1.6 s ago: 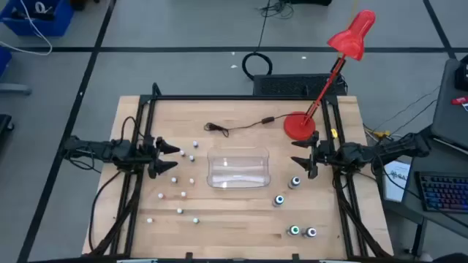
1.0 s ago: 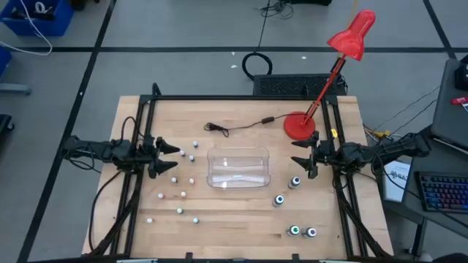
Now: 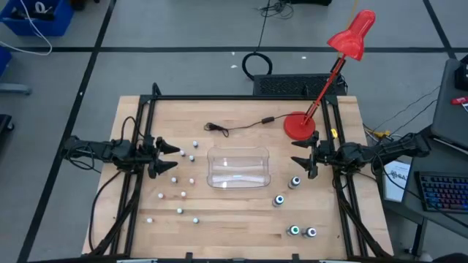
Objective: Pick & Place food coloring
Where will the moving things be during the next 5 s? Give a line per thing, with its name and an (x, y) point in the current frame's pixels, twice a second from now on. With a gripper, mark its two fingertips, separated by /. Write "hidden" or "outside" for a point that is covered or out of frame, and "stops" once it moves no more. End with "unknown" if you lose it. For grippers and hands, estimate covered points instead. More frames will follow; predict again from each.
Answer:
robot's right gripper: (290, 157)/(291, 145) (290, 157)/(291, 145) (290, 157)/(291, 145) (290, 157)/(291, 145) (290, 157)/(291, 145) (290, 157)/(291, 145) (290, 153)/(291, 145) (290, 151)/(292, 143) (291, 157)/(296, 149) (291, 177)/(299, 169) (297, 182)/(305, 174)

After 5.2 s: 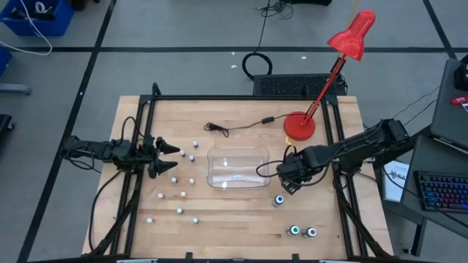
robot's right gripper: (296, 183)/(304, 175) (295, 182)/(302, 176) (294, 181)/(298, 177) (296, 183)/(301, 179) (297, 182)/(300, 179) (290, 171)/(293, 167) (265, 146)/(268, 142) (251, 154)/(253, 149) (253, 159)/(254, 155) (252, 164)/(253, 159) (250, 163)/(254, 153)

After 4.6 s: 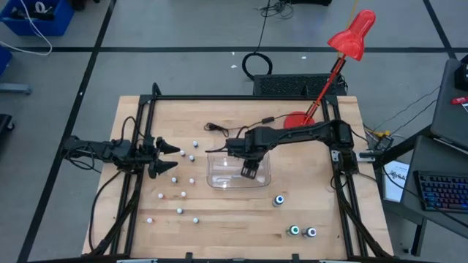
robot's right gripper: (251, 165)/(254, 158) (252, 162)/(257, 152) (280, 183)/(289, 174) (279, 197)/(287, 187) (275, 204)/(283, 194) (277, 204)/(284, 195) (277, 202)/(284, 193) (277, 202)/(284, 193) (278, 203)/(286, 194) (278, 202)/(284, 195) (279, 200)/(282, 196)

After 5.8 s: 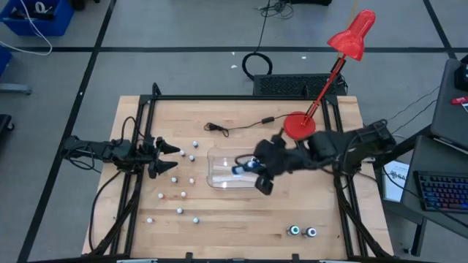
blue food coloring bottle: (242, 169) hidden hidden hidden hidden hidden hidden (252, 181) stops
robot's right gripper: (249, 168)/(252, 162) (240, 161)/(242, 156) (256, 174)/(258, 169) (254, 181)/(256, 176) (252, 183)/(253, 178) (250, 184)/(253, 176) (261, 183)/(266, 176) (299, 224)/(307, 219) (312, 233)/(321, 228) (310, 233)/(318, 228) (310, 234)/(317, 229)

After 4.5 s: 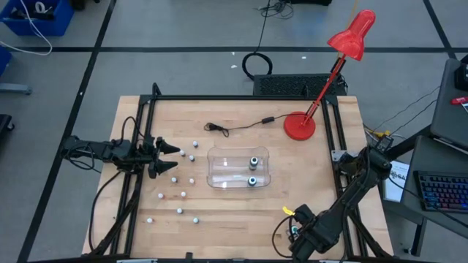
purple food coloring bottle: hidden hidden hidden (288, 179) (242, 157) (239, 155) hidden hidden hidden hidden hidden
robot's right gripper: (310, 233)/(318, 228) (310, 234)/(317, 229) (316, 228)/(321, 225) (297, 176)/(301, 172) (250, 156)/(251, 151) (244, 155)/(246, 149) (242, 167)/(242, 161) (241, 162)/(242, 157) (247, 160)/(248, 155) (249, 160)/(250, 156) (249, 168)/(250, 163)

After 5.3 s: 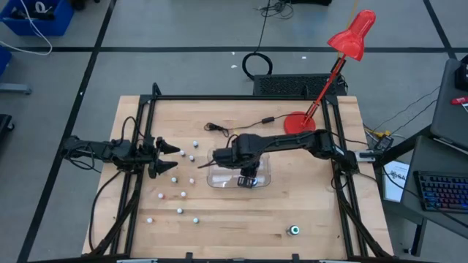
green food coloring bottle: (293, 231) (293, 231) (293, 231) (293, 231) (293, 231) hidden hidden hidden hidden (276, 202) (261, 185)
robot's right gripper: (253, 172)/(255, 167) (260, 168)/(261, 163) (259, 170)/(262, 161) (261, 177)/(266, 169) (290, 204)/(297, 197) (296, 230)/(304, 223) (292, 233)/(300, 226) (294, 232)/(301, 226) (297, 232)/(300, 228) (281, 208)/(283, 204) (268, 171)/(268, 168)

